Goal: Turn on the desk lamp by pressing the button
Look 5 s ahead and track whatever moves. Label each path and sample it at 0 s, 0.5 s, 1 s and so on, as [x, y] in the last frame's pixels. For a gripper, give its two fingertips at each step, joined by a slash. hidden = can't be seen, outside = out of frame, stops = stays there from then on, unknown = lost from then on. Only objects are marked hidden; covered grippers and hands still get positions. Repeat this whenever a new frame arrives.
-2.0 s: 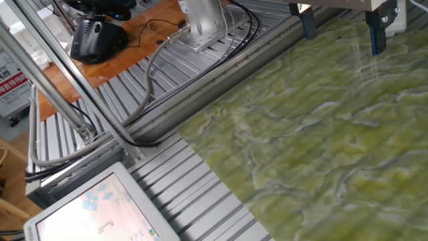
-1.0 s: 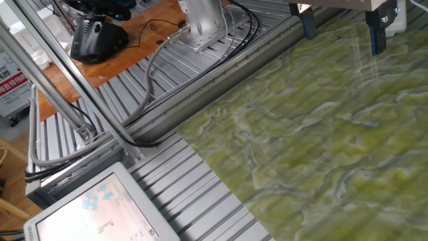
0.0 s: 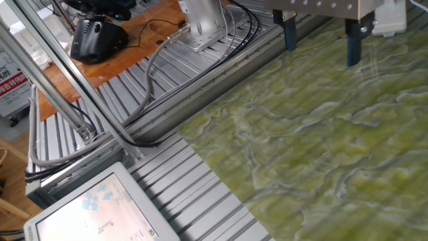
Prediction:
robot gripper with blue-black fingers: [292, 50]/[352, 66] [301, 56]/[343, 65] [333, 55]/[356, 57] [357, 50]/[365, 50] [363, 54]/[372, 53] [402, 62]/[412, 61] outside outside outside outside outside

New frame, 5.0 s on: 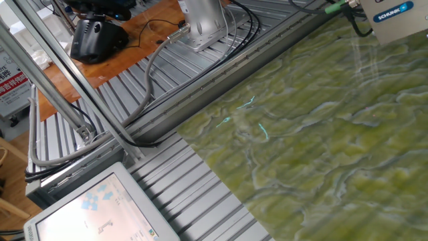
robot gripper with blue-black fingers: outside outside [426, 70]/[427, 68] [422, 72]/[427, 70] outside outside [427, 73]/[427, 72] [427, 74]/[427, 73] [427, 74]/[427, 73] [414, 77]/[425, 76] [414, 87]/[425, 86]

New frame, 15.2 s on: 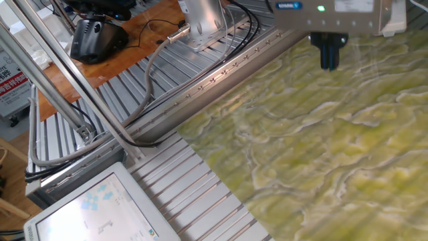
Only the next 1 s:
robot gripper with blue-black fingers: [325, 69]/[334, 70] [330, 55]/[338, 56] [332, 47]/[340, 48]

